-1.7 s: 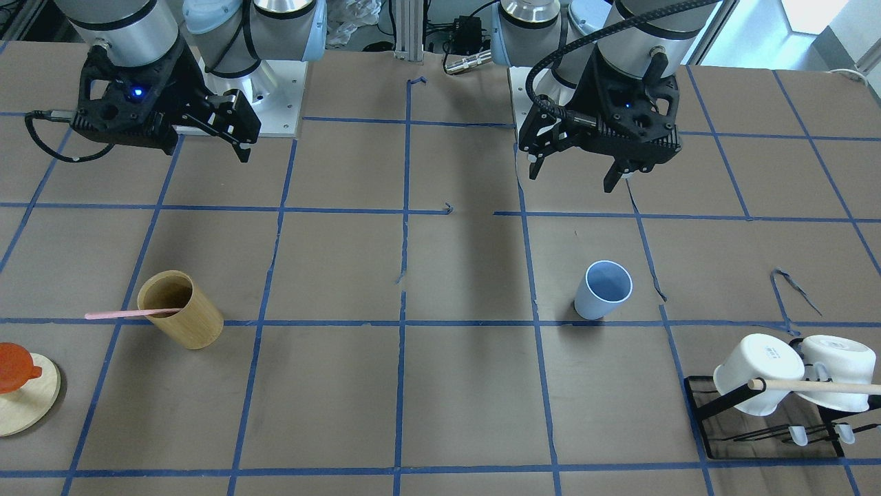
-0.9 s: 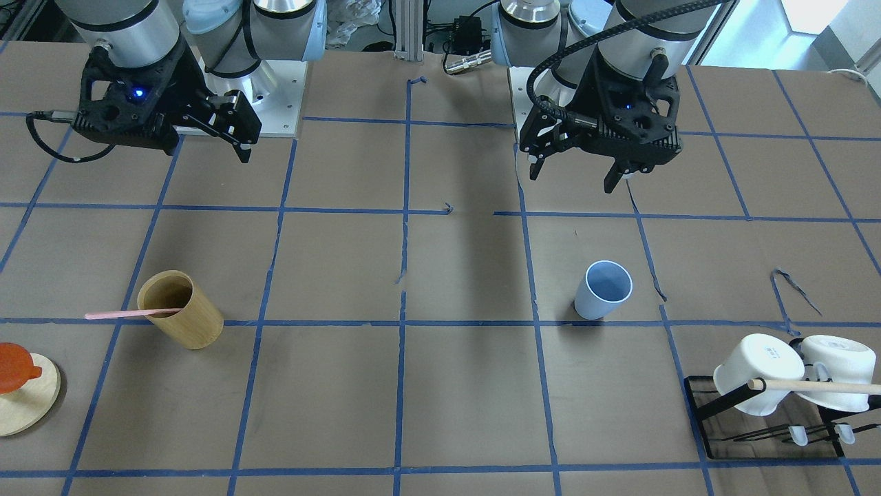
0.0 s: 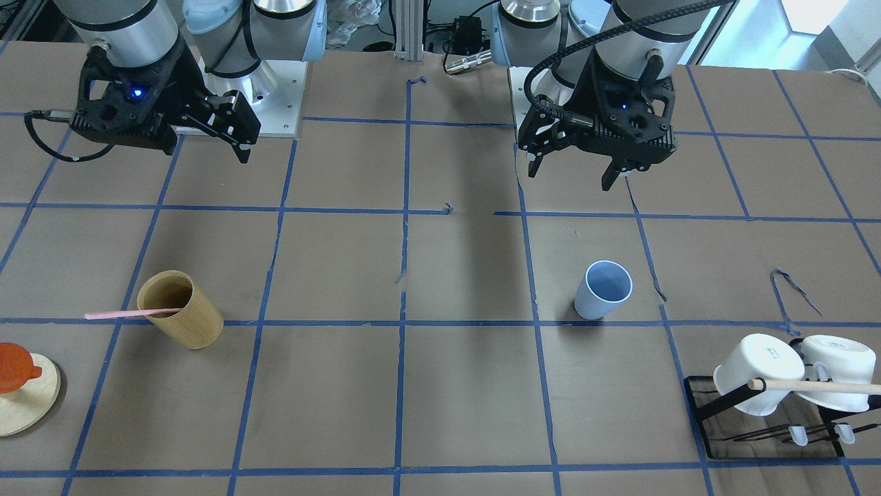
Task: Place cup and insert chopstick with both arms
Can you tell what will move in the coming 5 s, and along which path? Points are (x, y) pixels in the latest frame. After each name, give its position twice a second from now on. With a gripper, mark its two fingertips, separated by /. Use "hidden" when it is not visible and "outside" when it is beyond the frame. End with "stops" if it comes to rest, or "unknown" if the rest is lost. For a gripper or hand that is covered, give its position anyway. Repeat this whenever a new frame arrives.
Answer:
robot's left gripper: (601, 185)/(534, 173) (599, 184)/(534, 170) (599, 183)/(534, 169) (596, 181)/(532, 166) (606, 185)/(544, 170) (608, 185)/(546, 170) (608, 185)/(546, 170) (623, 189)/(562, 174) (635, 191)/(575, 175) stops
robot's right gripper: (244, 157)/(176, 150) (244, 157)/(176, 150) (244, 157)/(176, 150) (243, 158)/(175, 150) (242, 158)/(174, 151) (242, 159)/(174, 151) (215, 177)/(148, 165) (148, 225)/(83, 206) (145, 272)/(87, 252) (134, 301)/(81, 280) (142, 327)/(95, 310)

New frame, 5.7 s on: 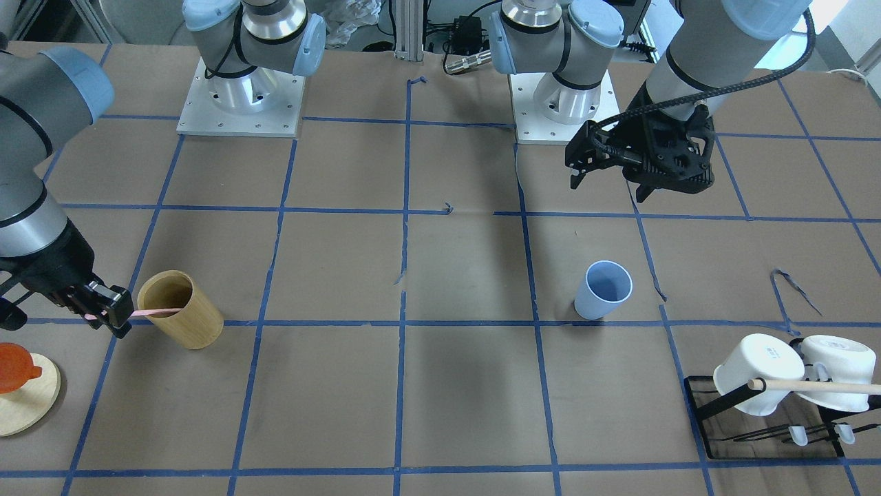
light blue cup: (603, 289) (603, 289) (603, 289) (592, 290) (568, 292) (538, 297) (477, 324) (417, 350) (390, 361) stops
pink chopstick: (135, 313) (135, 313) (135, 313) (133, 306) (129, 289) (127, 274) (138, 275) (149, 275) (160, 277) (170, 280) (180, 282)
robot's left gripper: (634, 196)/(575, 184) (623, 222)/(567, 211) (616, 262)/(565, 254) (601, 278)/(565, 273) (581, 281)/(579, 281) (517, 282)/(514, 282) (425, 301)/(422, 301) (381, 349)/(378, 349) (383, 354)/(367, 357) (400, 351)/(341, 360) (410, 295)/(341, 296)
robot's right gripper: (126, 331)/(101, 322) (119, 334)/(99, 327) (114, 333)/(103, 329) (102, 332)/(97, 330) (91, 316)/(86, 315) (64, 284)/(58, 282) (27, 262)/(20, 260) (79, 287)/(72, 285) (117, 295)/(110, 294) (121, 297)/(114, 296) (143, 300)/(135, 298)

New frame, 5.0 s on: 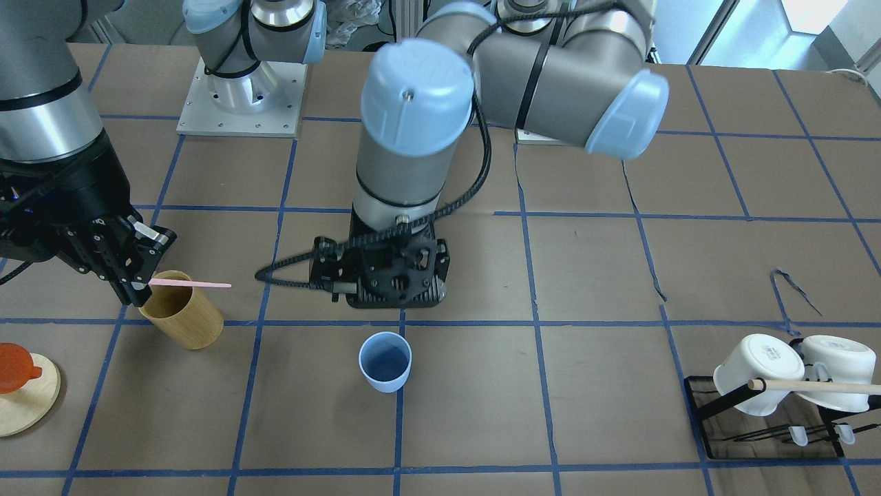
pink chopstick: (180, 282) (232, 293) (284, 304) (306, 320) (328, 336) (349, 350) (361, 350) (366, 352) (362, 358) (358, 363) (357, 365)
robot's left gripper: (410, 295)/(341, 296) (457, 192)/(386, 185) (521, 164)/(453, 158) (564, 158)/(499, 150) (570, 158)/(504, 149) (564, 155)/(498, 145) (560, 154)/(493, 141) (551, 152)/(483, 135) (553, 156)/(483, 138) stops
robot's right gripper: (143, 300)/(135, 298) (168, 304)/(160, 303) (253, 311)/(246, 309) (295, 310)/(287, 309) (319, 335)/(311, 334) (335, 351)/(327, 350) (350, 349)/(342, 348) (350, 347)/(341, 346) (366, 341)/(318, 340) (309, 316)/(235, 307) (242, 252)/(171, 240)

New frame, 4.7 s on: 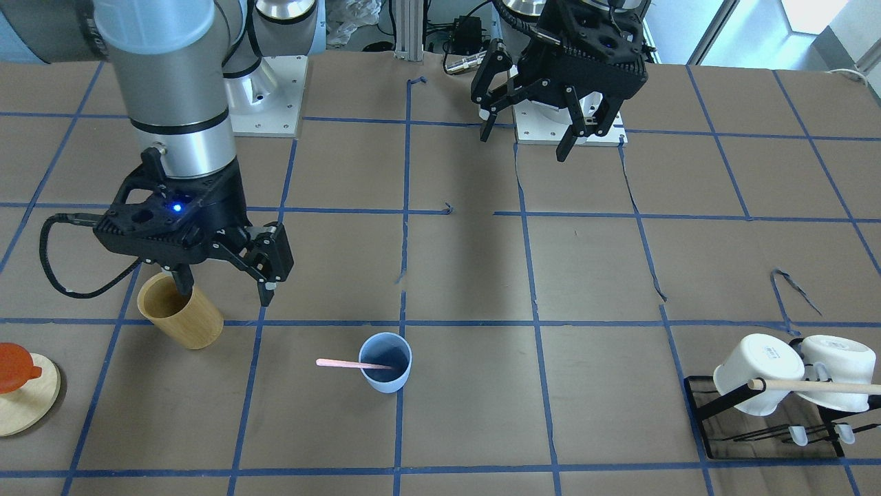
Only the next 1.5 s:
robot's right gripper: (267, 299)/(194, 288) (245, 215)/(176, 205) (220, 177)/(153, 170) (217, 160)/(148, 152)

